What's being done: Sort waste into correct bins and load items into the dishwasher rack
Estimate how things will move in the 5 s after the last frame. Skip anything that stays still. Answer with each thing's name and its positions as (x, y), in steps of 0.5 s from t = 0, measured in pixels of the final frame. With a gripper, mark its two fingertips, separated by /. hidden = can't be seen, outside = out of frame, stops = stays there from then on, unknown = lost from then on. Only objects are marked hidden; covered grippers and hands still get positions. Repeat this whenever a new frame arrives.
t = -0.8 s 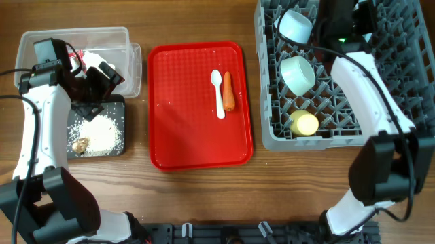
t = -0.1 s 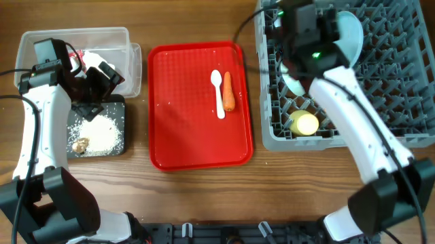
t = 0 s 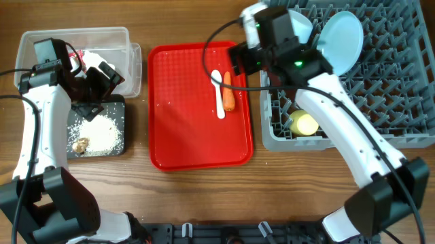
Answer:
white plastic spoon: (218, 93) (218, 93) (215, 94) (207, 98) (277, 99) (334, 112) stops
robot's left gripper: (103, 105)/(123, 79) (103, 106)/(123, 79) (103, 106)/(123, 79) (103, 106)/(123, 79) (103, 106)/(123, 79) (103, 106)/(123, 79) (103, 106)/(123, 79) (103, 88)/(122, 65) (213, 86)/(242, 97) (211, 88)/(235, 97) (210, 106)/(217, 108)
robot's right gripper: (232, 52)/(266, 37) (197, 91)/(217, 89) (209, 94)/(216, 94) (207, 97)/(210, 96) (348, 99)/(349, 102) (341, 81)/(344, 115) (295, 65)/(328, 78) (325, 100)/(364, 112) (327, 119)/(367, 133) stops

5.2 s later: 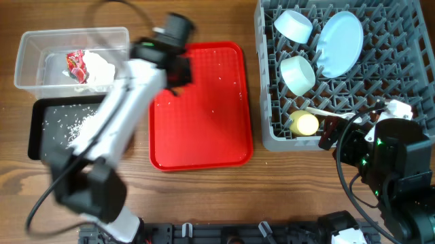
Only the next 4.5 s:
robot's left gripper: (176, 80)/(184, 79) (70, 121)/(71, 113) (84, 132)/(85, 115) (67, 119)/(74, 86) (57, 108)/(65, 75) (57, 109)/(66, 75) (57, 109)/(66, 75) (57, 109)/(66, 75) (101, 134)/(118, 120) (104, 132)/(136, 125)
robot's right gripper: (327, 119)/(367, 133) (299, 100)/(336, 108) (244, 99)/(277, 94) (244, 95)/(277, 88) (298, 95)/(344, 78) (311, 88)/(356, 80) (296, 129)/(330, 122) stops

